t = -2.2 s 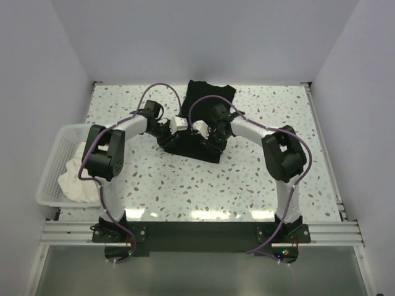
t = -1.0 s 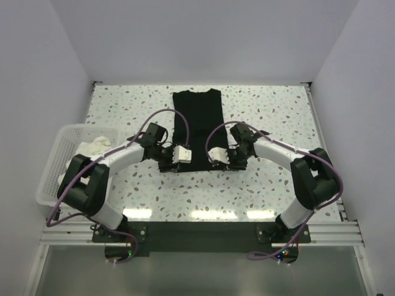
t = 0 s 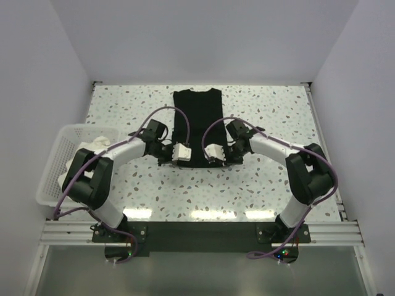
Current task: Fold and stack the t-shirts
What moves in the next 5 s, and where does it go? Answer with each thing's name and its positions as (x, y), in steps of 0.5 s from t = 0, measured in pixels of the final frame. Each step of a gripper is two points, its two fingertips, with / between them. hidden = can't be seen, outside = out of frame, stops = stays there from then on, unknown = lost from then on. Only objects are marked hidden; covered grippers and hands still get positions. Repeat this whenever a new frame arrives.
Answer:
black t-shirt: (198, 129) (200, 139) (201, 149) (199, 147) (197, 147) (199, 171) (199, 176) stops
robot's left gripper: (177, 162)/(177, 162) (176, 140)/(176, 140) (173, 168)/(173, 168) (173, 135)/(173, 135) (178, 128)/(178, 128) (175, 166)/(175, 166) (181, 154)/(181, 162) (198, 157)/(196, 164) (200, 161)/(199, 168) (202, 162)/(200, 168) (200, 167)/(200, 168)
robot's right gripper: (228, 164)/(228, 164) (228, 145)/(228, 145) (235, 170)/(235, 169) (230, 151)/(230, 151) (225, 143)/(225, 142) (228, 163)/(227, 163) (224, 154)/(225, 149) (208, 146)/(209, 145) (200, 147)/(201, 147) (200, 149)/(200, 149) (199, 154)/(199, 154)

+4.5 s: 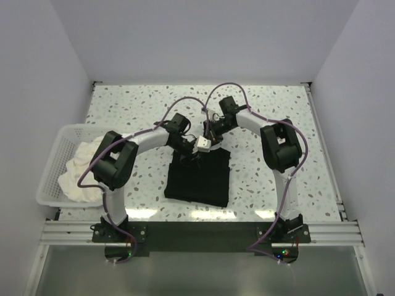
robot's left gripper: (202, 162)/(200, 168) (200, 168)/(200, 168) (201, 167)/(201, 168) (201, 152)/(201, 152) (200, 159)/(200, 160) (201, 158)/(201, 158) (203, 153)/(203, 153) (203, 149)/(203, 150) (201, 140)/(200, 150) (192, 127)/(193, 140) (179, 119)/(179, 132)
robot's right gripper: (200, 149)/(200, 149) (199, 154)/(199, 154) (201, 163)/(201, 163) (201, 164)/(202, 164) (200, 151)/(200, 150) (201, 159)/(201, 159) (199, 166)/(199, 166) (199, 166)/(199, 166) (199, 161)/(200, 160) (201, 151)/(203, 149) (222, 142)/(226, 137)

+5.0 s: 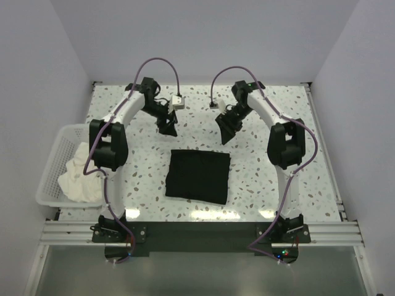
black t-shirt: (198, 176) (198, 176) (199, 177) (199, 177) (200, 178) (201, 177) (205, 171) (209, 160) (209, 159) (209, 160) (206, 158)
robot's left gripper: (178, 123)/(178, 135) (177, 149)/(175, 159) (177, 152)/(176, 157) (178, 150)/(177, 152) (180, 153)/(180, 154) (179, 150)/(179, 151) (183, 143)/(183, 144) (185, 136)/(185, 138) (188, 141)/(191, 148) (191, 172)/(194, 172) (178, 144)/(186, 146)
robot's right gripper: (222, 144)/(226, 139) (221, 154)/(223, 150) (224, 161)/(226, 158) (225, 159)/(228, 154) (228, 159)/(228, 158) (229, 156)/(229, 156) (235, 156)/(235, 156) (234, 141)/(236, 138) (225, 144)/(231, 139) (221, 177)/(226, 177) (230, 158)/(240, 155)

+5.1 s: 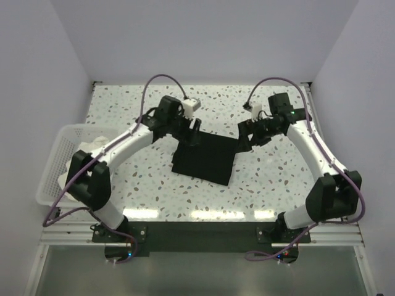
black t-shirt: (206, 157) (204, 155) (172, 115) (148, 105) (138, 107) (146, 111) (146, 111) (134, 111) (112, 111) (107, 110) (107, 110)
robot's left gripper: (187, 135)/(199, 142) (194, 155)/(209, 167) (162, 117)/(178, 124) (128, 106)/(143, 113) (115, 114)/(131, 118) (132, 109)/(145, 116) (135, 107)/(146, 117) (123, 111)/(138, 114) (95, 115)/(113, 115) (93, 110)/(112, 113) (112, 70)/(132, 80)
robot's right gripper: (236, 151)/(249, 145) (246, 151)/(263, 144) (248, 150)/(265, 144) (248, 148)/(265, 142) (248, 148)/(265, 141) (248, 148)/(264, 142) (248, 148)/(264, 142) (247, 147)/(264, 141) (247, 147)/(264, 141) (247, 146)/(264, 140) (246, 142)/(263, 136)

